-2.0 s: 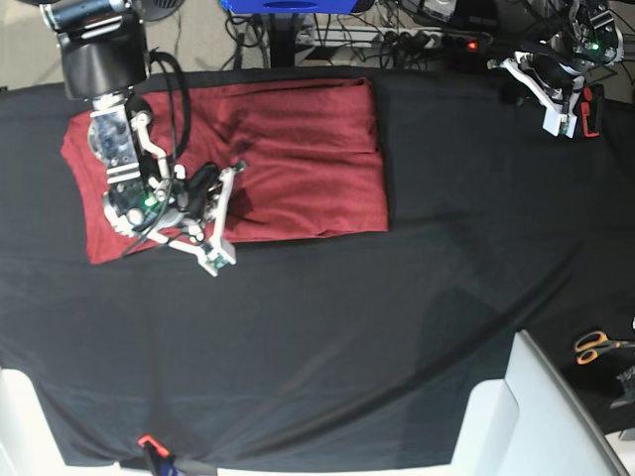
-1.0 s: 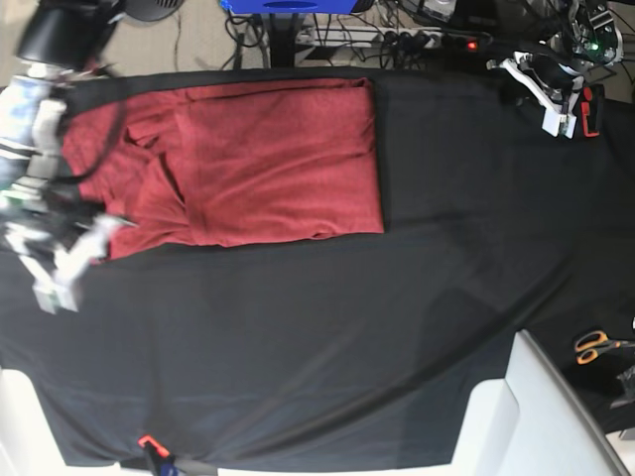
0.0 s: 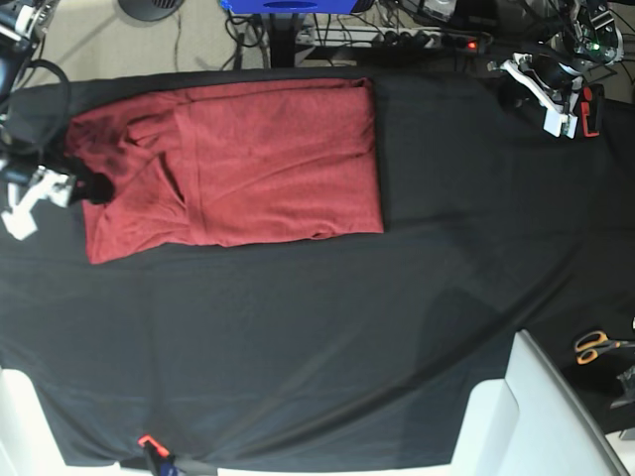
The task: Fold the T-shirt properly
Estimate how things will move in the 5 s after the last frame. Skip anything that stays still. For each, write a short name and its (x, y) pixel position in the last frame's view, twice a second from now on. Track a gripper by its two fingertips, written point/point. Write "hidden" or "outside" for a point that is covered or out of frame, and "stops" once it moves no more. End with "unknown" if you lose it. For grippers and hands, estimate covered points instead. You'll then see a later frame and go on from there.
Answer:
red T-shirt: (227, 165) (230, 165) (236, 164) (249, 162) (261, 159) (293, 158) (305, 158) (307, 158) (309, 158) stops
robot's right gripper: (110, 196)/(81, 179) (150, 188)/(117, 181) (168, 182)/(141, 178) (170, 164)/(160, 163) (174, 158)/(172, 158) (261, 176)/(260, 177) (292, 166)/(290, 166) (318, 157)/(299, 163) (345, 142)/(324, 156) (372, 126)/(352, 144) (401, 142)/(379, 162)

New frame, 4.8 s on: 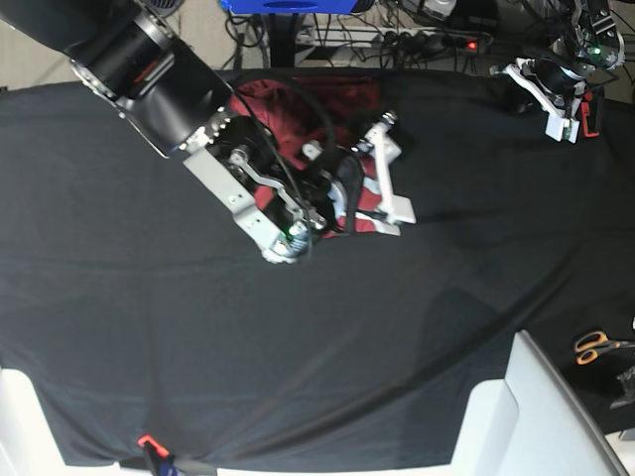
robot's right gripper: (396, 130)/(374, 150) (400, 137)/(381, 162) (441, 137)/(421, 166) (257, 224)/(257, 224) (277, 161)/(276, 162) (283, 179)/(282, 179) (320, 204)/(319, 204) (360, 242)/(359, 242) (298, 184)/(297, 184) (326, 133)/(325, 133) (348, 108)/(348, 108)

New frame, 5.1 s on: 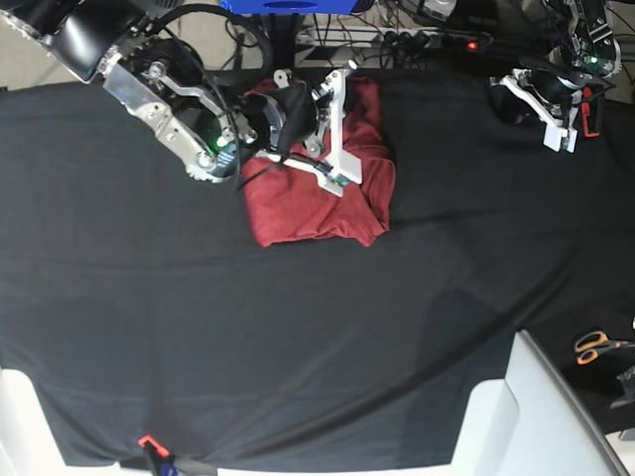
robot's right gripper: (353, 106)/(353, 107) (309, 171)/(308, 171) (344, 136)/(344, 136) (378, 116)/(378, 116) (326, 129)/(325, 130) (279, 125)/(278, 125) (335, 171)/(335, 171) (278, 222)/(278, 222) (265, 235)/(265, 235) (262, 148)/(261, 148) (244, 129)/(244, 129)

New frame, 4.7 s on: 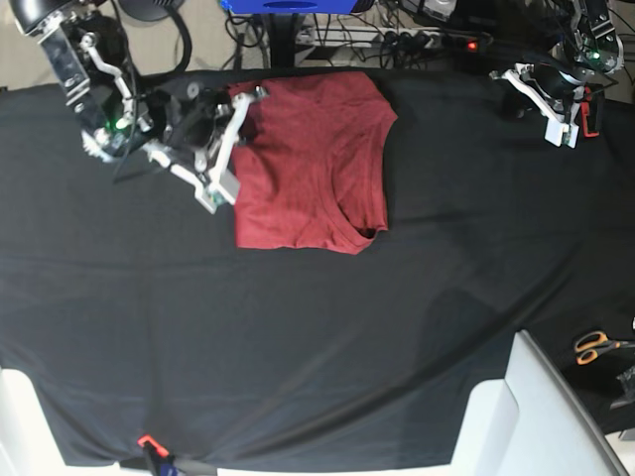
red T-shirt: (309, 160) (307, 159) (305, 159) (304, 159) (304, 159) (302, 160) (298, 161) (295, 168) (292, 176) (274, 178) (253, 174)
robot's left gripper: (511, 113)/(511, 113) (511, 113)/(511, 113) (512, 128)/(512, 127) (463, 167)/(424, 158) (407, 157)/(366, 149) (351, 172)/(311, 163) (320, 168)/(317, 167) (321, 171)/(320, 169) (311, 203)/(311, 199) (274, 197)/(274, 193) (255, 188)/(256, 184)
robot's right gripper: (253, 139)/(253, 139) (234, 124)/(233, 124) (239, 139)/(238, 139) (230, 125)/(230, 125) (228, 115)/(228, 115) (196, 124)/(195, 124) (185, 133)/(185, 133) (155, 143)/(155, 143) (157, 145)/(157, 145) (157, 145)/(157, 145) (126, 147)/(126, 147)

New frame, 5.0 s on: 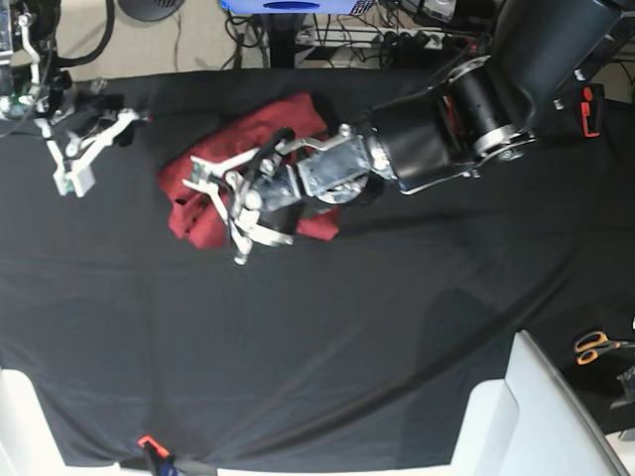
red T-shirt: (254, 174) (234, 174) (232, 172) (237, 172) (239, 176) (241, 179) (244, 181) (246, 184) (245, 188) stops
robot's left gripper: (256, 190)/(257, 186) (227, 192)/(228, 188) (229, 190)/(232, 186) (234, 194)/(236, 190) (232, 205)/(234, 201) (233, 205)/(234, 201) (240, 219)/(252, 194) (238, 251)/(260, 200) (238, 287)/(252, 231) (244, 321)/(251, 261) (403, 257)/(403, 257)
robot's right gripper: (129, 146)/(128, 146) (100, 167)/(99, 167) (107, 170)/(106, 170) (134, 179)/(134, 179) (155, 150)/(155, 150) (173, 145)/(173, 145) (171, 146)/(171, 146) (171, 146)/(171, 146) (171, 146)/(171, 146) (166, 147)/(165, 147) (106, 178)/(106, 178)

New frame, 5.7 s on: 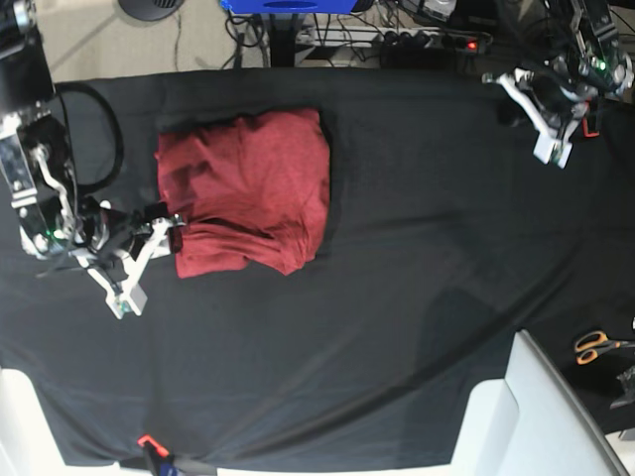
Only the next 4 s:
robot's left gripper: (505, 121)/(505, 121) (500, 110)/(500, 110) (498, 111)/(498, 111) (494, 105)/(494, 105) (495, 107)/(494, 107) (495, 116)/(495, 116) stops
robot's right gripper: (179, 250)/(150, 257) (171, 250)/(142, 258) (178, 257)/(150, 263) (164, 265)/(163, 265) (176, 268)/(150, 273) (182, 252)/(162, 255) (176, 254)/(175, 255) (185, 281)/(184, 282) (202, 301)/(202, 301)

